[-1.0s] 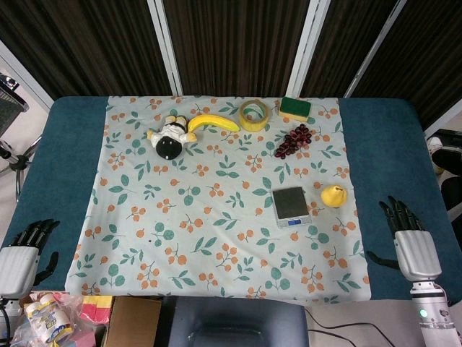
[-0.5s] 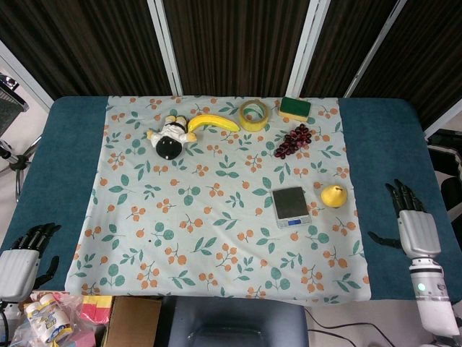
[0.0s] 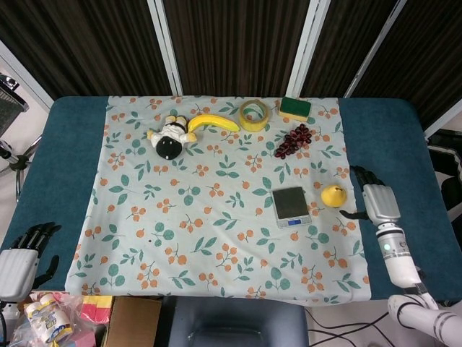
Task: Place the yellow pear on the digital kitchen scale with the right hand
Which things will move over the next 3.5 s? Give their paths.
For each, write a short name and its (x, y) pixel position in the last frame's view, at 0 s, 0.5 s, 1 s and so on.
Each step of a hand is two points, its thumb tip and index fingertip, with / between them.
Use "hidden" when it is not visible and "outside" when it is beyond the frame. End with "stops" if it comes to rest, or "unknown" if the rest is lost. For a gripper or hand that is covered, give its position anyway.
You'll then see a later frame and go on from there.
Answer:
yellow pear: (334, 196) (334, 196) (334, 196) (322, 197) (305, 201) (300, 201) stops
right robot hand: (341, 211)/(351, 167) (332, 210)/(339, 174) (327, 206)/(335, 182) (316, 208)/(322, 185) (301, 213)/(304, 188) (304, 215)/(307, 183) (320, 218)/(326, 173) (356, 235)/(371, 185)

